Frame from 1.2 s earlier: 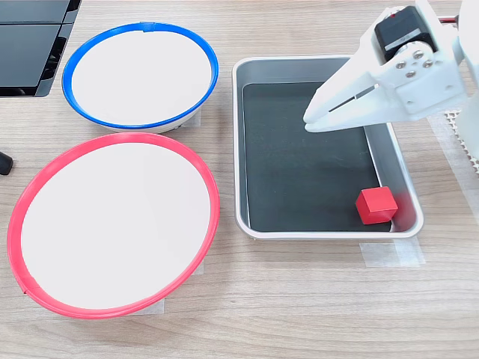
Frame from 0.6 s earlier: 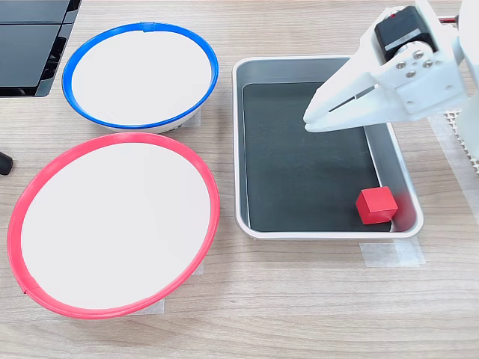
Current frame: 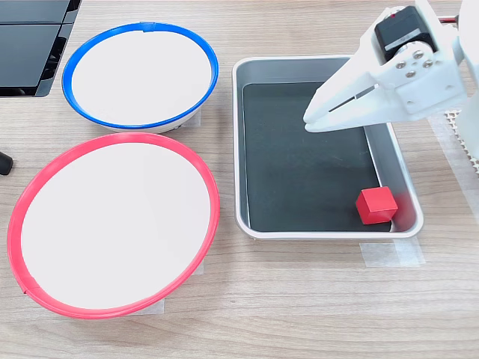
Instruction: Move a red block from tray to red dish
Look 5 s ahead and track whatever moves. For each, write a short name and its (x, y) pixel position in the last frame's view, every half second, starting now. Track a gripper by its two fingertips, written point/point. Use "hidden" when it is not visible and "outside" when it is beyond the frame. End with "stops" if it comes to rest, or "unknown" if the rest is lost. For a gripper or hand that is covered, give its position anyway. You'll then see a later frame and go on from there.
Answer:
red block: (376, 205) (376, 205) (376, 205) (374, 201) (362, 184) (351, 173) (263, 171) (121, 174) (106, 212) (110, 250) (110, 250)
white robot gripper: (305, 120)/(306, 129) (334, 125)/(337, 131) (366, 130)/(368, 153) (364, 161)/(378, 204) (366, 168)/(376, 194) (350, 158)/(360, 186) (262, 158)/(264, 185) (127, 165)/(115, 189) (176, 121)/(168, 141) (258, 59)/(258, 70) (305, 116)/(306, 125)

